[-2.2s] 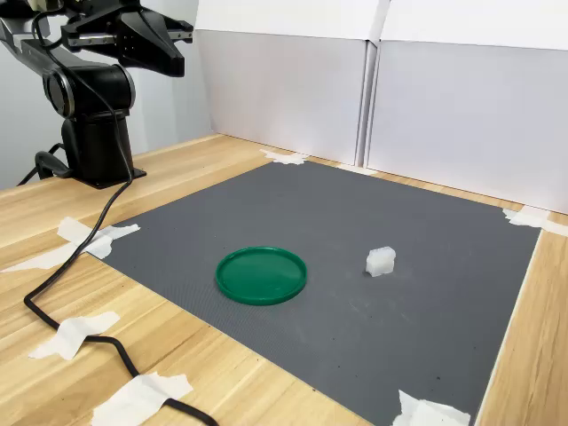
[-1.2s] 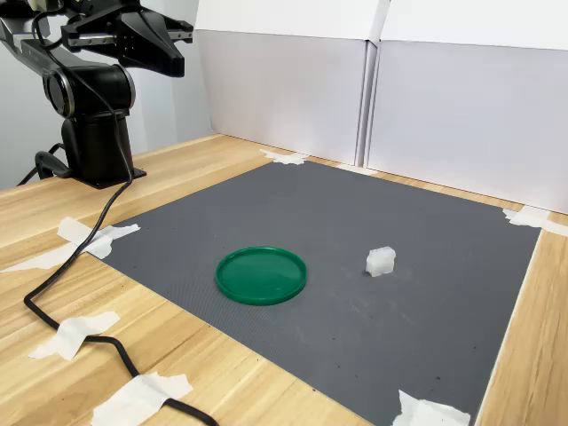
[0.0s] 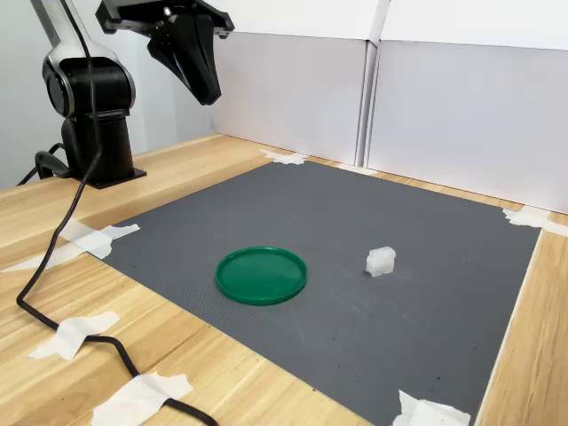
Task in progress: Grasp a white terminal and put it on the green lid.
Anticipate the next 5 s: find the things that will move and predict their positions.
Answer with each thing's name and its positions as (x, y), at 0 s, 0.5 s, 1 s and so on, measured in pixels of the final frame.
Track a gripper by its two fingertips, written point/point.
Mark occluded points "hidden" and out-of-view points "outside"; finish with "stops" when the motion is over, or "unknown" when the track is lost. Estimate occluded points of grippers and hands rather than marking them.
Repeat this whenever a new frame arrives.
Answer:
white terminal block: (381, 261) (381, 261) (381, 261) (381, 261) (381, 261) hidden hidden hidden hidden hidden (264, 237)
black robot gripper: (209, 101)/(214, 99) (269, 117)/(277, 114) (311, 172)/(335, 150) (340, 209)/(368, 178) (356, 239)/(379, 209) (364, 261)/(383, 236) (372, 273)/(385, 255) (360, 265)/(370, 252) (317, 229)/(331, 218) (276, 220)/(294, 208) (255, 251)/(274, 237)

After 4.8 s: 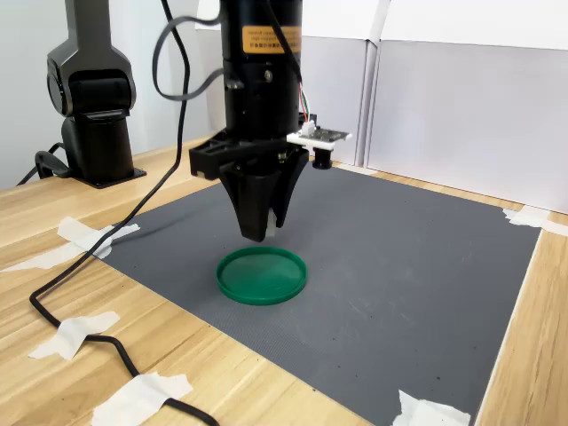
white terminal block: (264, 223) (264, 257) (262, 257) stops
black robot gripper: (254, 238)/(274, 225) (257, 272)/(274, 256) (255, 245)/(277, 229) (254, 219)/(280, 202) (239, 185)/(263, 170) (202, 139)/(215, 131) (175, 105)/(180, 103) (168, 84)/(173, 82) stops

